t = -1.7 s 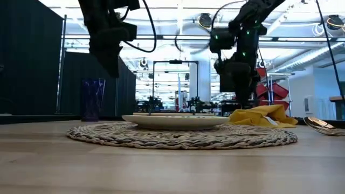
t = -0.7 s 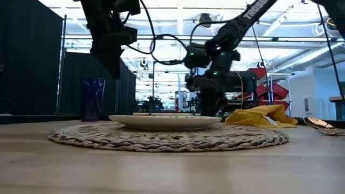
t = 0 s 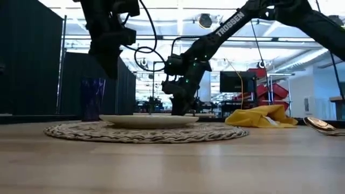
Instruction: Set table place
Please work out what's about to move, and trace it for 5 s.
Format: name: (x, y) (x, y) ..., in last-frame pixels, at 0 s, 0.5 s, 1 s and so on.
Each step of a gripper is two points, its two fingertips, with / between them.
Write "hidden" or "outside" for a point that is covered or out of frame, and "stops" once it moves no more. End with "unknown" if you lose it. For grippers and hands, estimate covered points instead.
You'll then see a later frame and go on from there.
round woven placemat: (147, 133) (148, 133) (151, 133) (155, 131) (155, 131) (155, 131) (167, 130) (170, 129) (177, 128) (181, 127) (181, 127)
white plate: (149, 121) (150, 120) (153, 120) (156, 121) (156, 121) (156, 121) (167, 120) (170, 120) (176, 120) (181, 120) (181, 120)
right gripper: (175, 120)/(179, 120) (183, 119)/(187, 119) (186, 117)/(189, 117) (187, 116)/(190, 115) (194, 116)/(197, 115) (195, 118)/(199, 118) (201, 119)/(205, 118) (200, 119)/(204, 118) (199, 118)/(202, 117) (216, 104)/(221, 103) (232, 100)/(238, 99)

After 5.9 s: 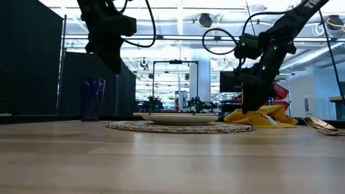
yellow cloth napkin: (261, 117) (260, 110) (256, 88) (244, 60) (193, 54) (192, 50) (182, 48) (170, 48) (168, 48) (169, 48) (172, 48)
left gripper: (116, 74)/(121, 73) (117, 65)/(134, 65) (119, 40)/(159, 38) (127, 18)/(166, 1) outside outside outside outside outside outside outside
right gripper: (244, 114)/(254, 112) (248, 97)/(252, 96) (252, 60)/(256, 60) outside outside outside outside outside outside outside outside

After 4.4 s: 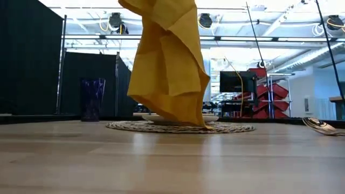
yellow cloth napkin: (169, 48) (172, 48) (165, 57) (135, 71) (80, 84) (67, 86) (67, 86) (67, 86) (67, 86) (86, 77) (129, 58)
right gripper: outside outside outside (195, 12)/(198, 10) (177, 9)/(182, 7) (131, 20)/(136, 21) (79, 35)/(84, 39) (85, 47)/(89, 50) (91, 59)/(94, 62) (102, 46)/(106, 49) outside

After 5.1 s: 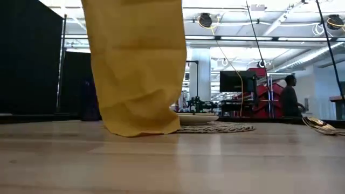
yellow cloth napkin: (137, 54) (127, 39) (113, 32) (89, 58) (87, 106) (88, 136) (89, 139) (89, 140) (89, 140) (88, 143) (90, 147)
right gripper: outside outside outside outside (195, 2)/(199, 3) (170, 41)/(175, 47) (146, 79)/(150, 87) (134, 99)/(137, 104) (130, 110)/(134, 113) (126, 117)/(131, 118) (126, 119)/(131, 120)

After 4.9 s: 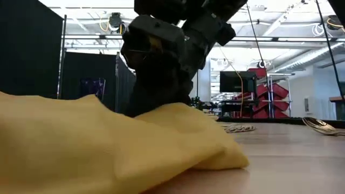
yellow cloth napkin: (86, 145) (105, 151) (105, 153) (105, 153) (105, 153) (105, 153) (98, 150) (98, 150) (99, 149) (94, 110) (97, 137)
right gripper: (123, 122)/(128, 123) (139, 106)/(144, 108) (154, 94)/(157, 97) (150, 112)/(154, 113) (147, 124)/(152, 123) (146, 124)/(150, 124) (134, 123)/(139, 124) (139, 124)/(143, 125) (147, 125)/(151, 125) (148, 49)/(153, 52) (156, 109)/(160, 110)

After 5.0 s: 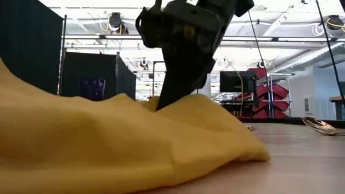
yellow cloth napkin: (97, 137) (99, 140) (102, 140) (102, 140) (102, 141) (102, 141) (113, 108) (110, 57) (113, 45) (105, 37) (119, 30)
right gripper: (156, 109)/(160, 110) (165, 88)/(170, 95) (201, 108)/(194, 103) (219, 114)/(208, 112) (235, 99)/(216, 110) (226, 140)/(222, 136) (226, 70)/(220, 66) outside outside outside outside

